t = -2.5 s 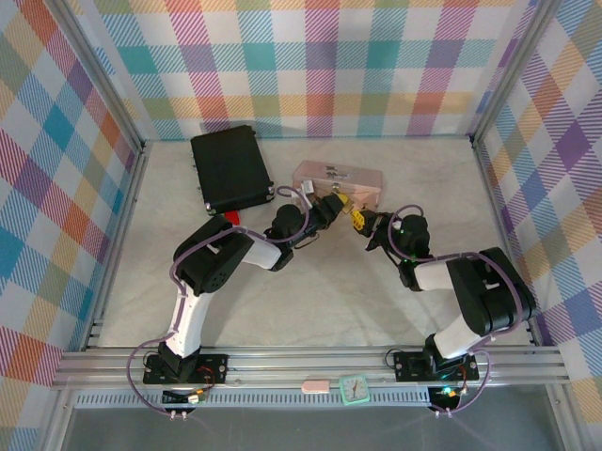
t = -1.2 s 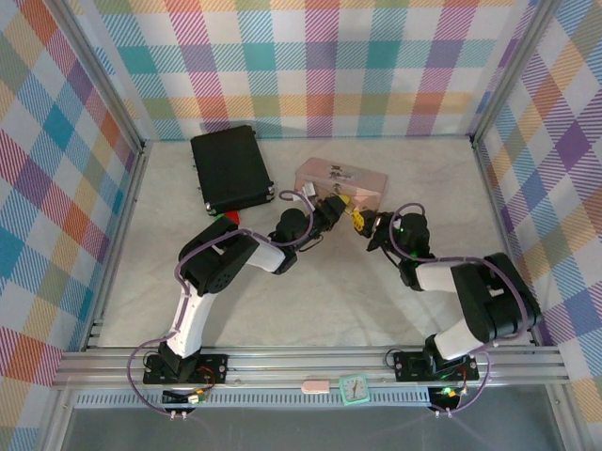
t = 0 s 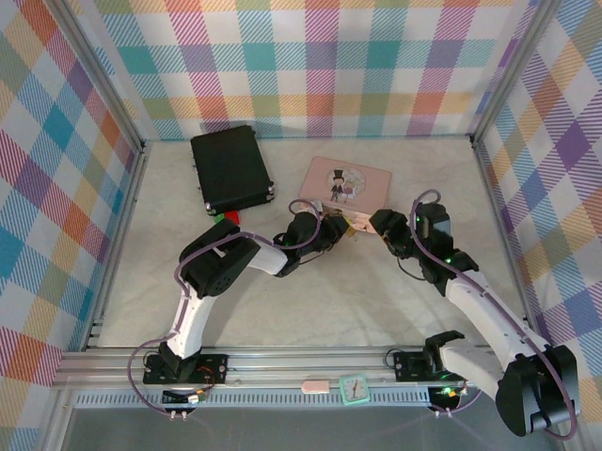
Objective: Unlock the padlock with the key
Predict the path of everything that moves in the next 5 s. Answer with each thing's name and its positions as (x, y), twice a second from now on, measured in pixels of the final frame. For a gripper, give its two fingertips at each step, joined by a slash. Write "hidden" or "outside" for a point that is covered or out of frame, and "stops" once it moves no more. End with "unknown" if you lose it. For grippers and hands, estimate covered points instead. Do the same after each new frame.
robot's left gripper: (350, 224)/(351, 223) (339, 243)/(346, 237) (308, 238)/(318, 228) (279, 228)/(289, 216) (280, 227)/(290, 216) (280, 227)/(290, 216) (288, 221)/(294, 214) (316, 230)/(322, 224) (319, 227)/(323, 222) stops
robot's right gripper: (371, 218)/(379, 230) (369, 225)/(383, 233) (342, 239)/(360, 241) (328, 249)/(344, 245) (333, 251)/(346, 246) (339, 243)/(342, 242) (331, 244)/(334, 242) stops

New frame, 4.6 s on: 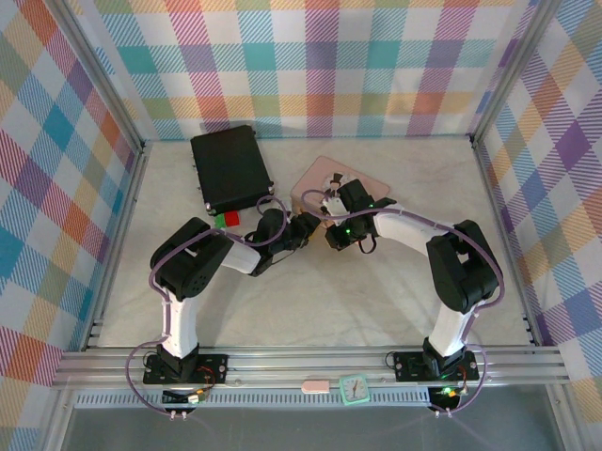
slender brass key: hidden hidden hidden hidden (332, 234) (332, 231) (331, 231) (319, 247) (307, 263) (299, 277) (297, 280)
robot's left gripper: (318, 226)/(322, 219) (321, 227)/(324, 222) (327, 221)/(327, 221) (329, 222)/(329, 222) (326, 219)/(326, 219) (325, 218)/(325, 218) (320, 214)/(320, 213) (311, 214)/(311, 214) (307, 244)/(307, 244) (296, 269)/(301, 268) (262, 233)/(286, 232)
robot's right gripper: (330, 241)/(332, 240) (329, 242)/(332, 241) (329, 241)/(331, 240) (331, 226)/(350, 223) (366, 211)/(394, 219) (361, 215)/(382, 227) (368, 216)/(383, 229) (369, 213)/(389, 227) (381, 219)/(413, 230) (390, 230)/(422, 240) (401, 229)/(434, 233)

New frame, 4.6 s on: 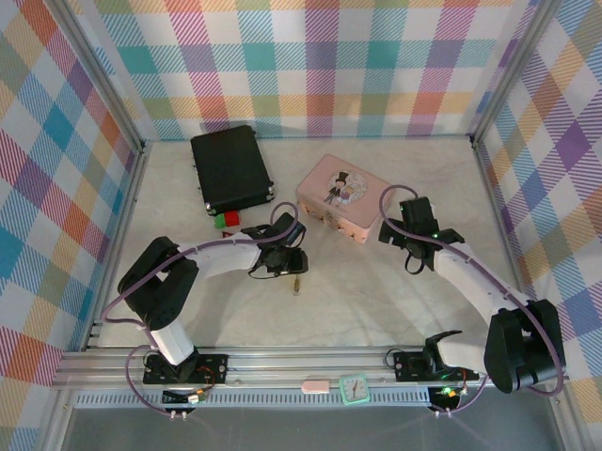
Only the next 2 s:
robot's left gripper: (292, 269)/(302, 267) (240, 218)/(267, 215) (170, 225)/(197, 217) (170, 237)/(195, 228) (178, 225)/(204, 217)
robot's right gripper: (390, 231)/(423, 239) (404, 228)/(437, 232) (404, 217)/(436, 221) (399, 216)/(430, 217) (397, 217)/(428, 217)

